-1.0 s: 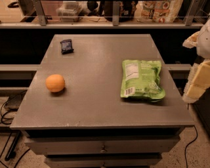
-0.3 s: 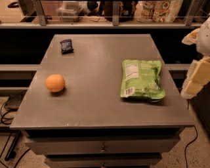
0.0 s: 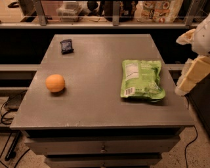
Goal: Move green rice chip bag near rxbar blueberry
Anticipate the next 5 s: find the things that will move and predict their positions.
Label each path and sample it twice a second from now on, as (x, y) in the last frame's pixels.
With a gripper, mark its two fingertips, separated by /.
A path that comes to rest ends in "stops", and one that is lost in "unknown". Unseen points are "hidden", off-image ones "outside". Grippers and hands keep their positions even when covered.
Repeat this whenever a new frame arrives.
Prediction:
green rice chip bag: (142, 80) (142, 80) (142, 80) (142, 80) (142, 79) (142, 77) (141, 75) (133, 69) (122, 56) (111, 51) (100, 45)
robot gripper: (178, 93)/(178, 42) (165, 100)/(164, 51) (152, 105)/(155, 61) (146, 103)/(151, 65) (144, 100)/(150, 69) (144, 97)/(149, 72) (144, 92)/(147, 73) (137, 84)/(139, 66) (128, 70)/(130, 52) (117, 63)/(118, 47) (106, 56)/(107, 41)

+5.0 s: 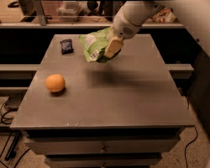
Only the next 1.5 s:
green rice chip bag: (100, 45) (95, 48) (91, 48) (88, 47)
robot gripper: (106, 56)/(107, 41) (101, 57)/(102, 43) (97, 56)/(98, 43) (95, 54)/(96, 42)

